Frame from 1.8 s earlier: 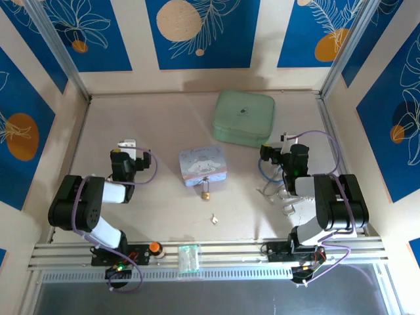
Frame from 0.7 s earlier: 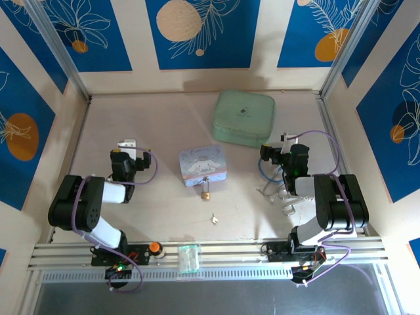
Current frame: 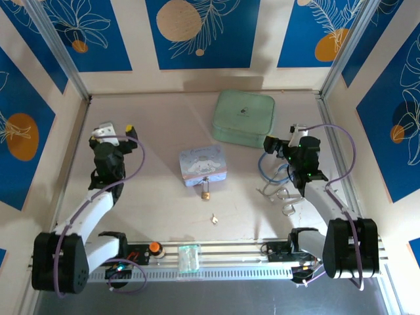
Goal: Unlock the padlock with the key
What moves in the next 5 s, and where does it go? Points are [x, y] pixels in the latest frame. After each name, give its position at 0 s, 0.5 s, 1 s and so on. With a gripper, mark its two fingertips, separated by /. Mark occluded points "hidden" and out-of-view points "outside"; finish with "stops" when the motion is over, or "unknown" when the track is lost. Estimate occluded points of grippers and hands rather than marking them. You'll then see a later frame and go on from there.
robot's left gripper: [103, 134]/[128, 128] [137, 147]/[155, 139] [172, 175]/[191, 173] [173, 192]/[191, 187] [172, 193]/[190, 187] [171, 195]/[189, 188] [171, 194]/[188, 187] [183, 200]/[194, 191] [189, 208]/[195, 191] [196, 205]/[197, 184] [192, 196]/[190, 183]
robot's right gripper: [270, 137]/[291, 139] [251, 151]/[270, 154] [221, 197]/[239, 194] [211, 216]/[222, 213] [213, 223]/[221, 220] [215, 223]/[220, 221] [220, 221]/[220, 221] [222, 217]/[222, 217] [217, 214]/[218, 214] [197, 195]/[198, 195] [187, 197]/[188, 197]

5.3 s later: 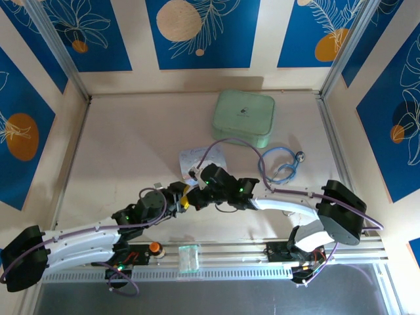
small silver key: hidden [189, 196] [188, 195] [186, 173] [183, 168] [184, 168] [187, 171] [192, 176] [193, 178] [191, 176] [189, 174]
robot's left gripper: [190, 195]/[189, 186] [187, 192]/[187, 191] [186, 190]/[186, 190] [184, 169]/[184, 169] [183, 163]/[183, 163] [183, 163]/[183, 163] [179, 167]/[180, 164] [186, 175]/[190, 171] [192, 171]/[192, 171] [192, 171]/[192, 171] [186, 164]/[186, 164]
robot's right gripper: [188, 197]/[189, 197] [192, 197]/[192, 197] [190, 197]/[198, 194] [189, 170]/[194, 172] [185, 170]/[187, 171] [186, 169]/[186, 169] [193, 170]/[193, 170] [194, 181]/[194, 181] [195, 182]/[195, 182] [197, 176]/[200, 178] [193, 172]/[195, 176]

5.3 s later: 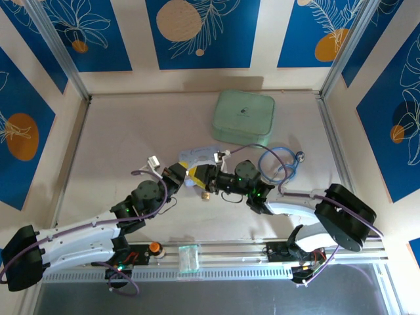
small silver key: [188, 173] [187, 173] [187, 173] [196, 174] [211, 177] [225, 180] [228, 183] [228, 186] [228, 190] [225, 194] [221, 193]
robot's left gripper: [185, 164]/[185, 164] [184, 162]/[185, 162] [184, 162]/[184, 161] [183, 165]/[185, 162] [175, 175]/[187, 163] [191, 184]/[210, 183] [199, 190]/[214, 192] [200, 192]/[211, 192] [205, 192]/[211, 192] [204, 192]/[207, 191] [205, 191]/[206, 190]
robot's right gripper: [190, 171]/[193, 176] [186, 171]/[187, 174] [188, 172]/[188, 172] [194, 172]/[194, 172] [204, 176]/[204, 176] [230, 178]/[230, 179] [231, 186]/[231, 186] [231, 187]/[231, 188] [231, 192]/[231, 192] [229, 195]/[229, 195] [221, 198]/[221, 198]

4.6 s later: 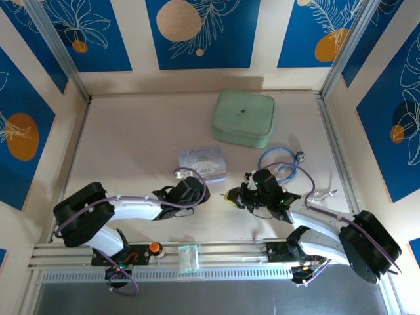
small silver key: [224, 195] [220, 193] [216, 191] [212, 189] [212, 189] [213, 190] [213, 190] [213, 188] [213, 186] stops
robot's left gripper: [204, 192]/[207, 191] [205, 190]/[206, 189] [203, 187]/[203, 186] [203, 185]/[203, 184] [203, 184]/[203, 183] [203, 185]/[203, 184] [204, 184]/[204, 183] [204, 183]/[205, 182] [205, 182]/[206, 181] stops
robot's right gripper: [226, 197]/[226, 197] [222, 200]/[222, 200] [217, 194]/[217, 194] [215, 191]/[215, 191] [215, 191]/[215, 191] [216, 191]/[216, 192] [216, 192]/[216, 192] [215, 190]/[215, 191] [215, 189]/[215, 189] stops

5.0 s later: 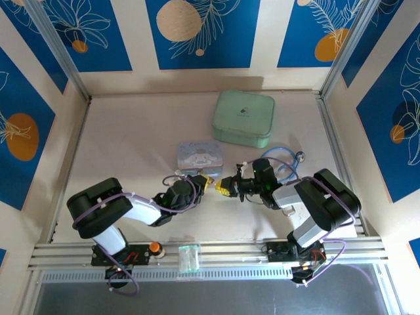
small silver key: [215, 184] [215, 184] [216, 182] [215, 181] [216, 182] [216, 186] [216, 192] [213, 197] stops
brass padlock: [208, 179] [209, 179] [210, 178] [210, 177] [211, 178] [212, 181] [211, 186] [207, 191] stops
light blue cartoon tin box: [200, 159] [200, 159] [201, 159] [201, 159] [202, 159] [203, 162] [204, 166] [203, 170] stops
robot's left gripper: [208, 180]/[208, 179] [208, 179]/[208, 179] [209, 179]/[209, 178] [211, 179]/[211, 178] [210, 179]/[210, 179] [214, 183]/[215, 183] [214, 187]/[215, 187] [207, 191]/[207, 190] stops
robot's right gripper: [216, 186]/[216, 186] [217, 186]/[217, 186] [217, 185]/[217, 185] [216, 183]/[216, 183] [214, 183]/[215, 185] [220, 187]/[228, 193] [229, 188]/[238, 191] [225, 191]/[235, 184] [213, 203]/[218, 196] [212, 199]/[212, 198] [213, 198]/[213, 198]

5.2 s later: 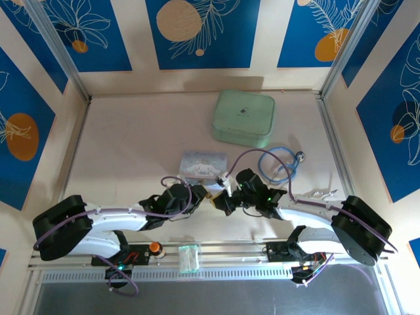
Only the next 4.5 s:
small silver key: [211, 199] [208, 204] [205, 208] [200, 212] [194, 210] hidden hidden hidden hidden hidden
brass padlock: [207, 193] [204, 197] [202, 201] [197, 204] hidden hidden hidden hidden hidden hidden
robot's left gripper: [205, 193]/[207, 191] [202, 198]/[205, 195] [203, 200]/[204, 200] [196, 200]/[197, 199] [193, 197]/[195, 197] [191, 199]/[195, 200] [190, 205]/[196, 206] [193, 207]/[200, 208] [197, 206]/[204, 209] [183, 191]/[208, 196]
robot's right gripper: [213, 200]/[213, 200] [209, 207]/[210, 206] [209, 210]/[209, 210] [210, 198]/[213, 196] [222, 193]/[226, 191] [226, 192]/[230, 190] [229, 194]/[233, 193] [232, 193]/[236, 193] [233, 194]/[237, 193] [221, 200]/[235, 196]

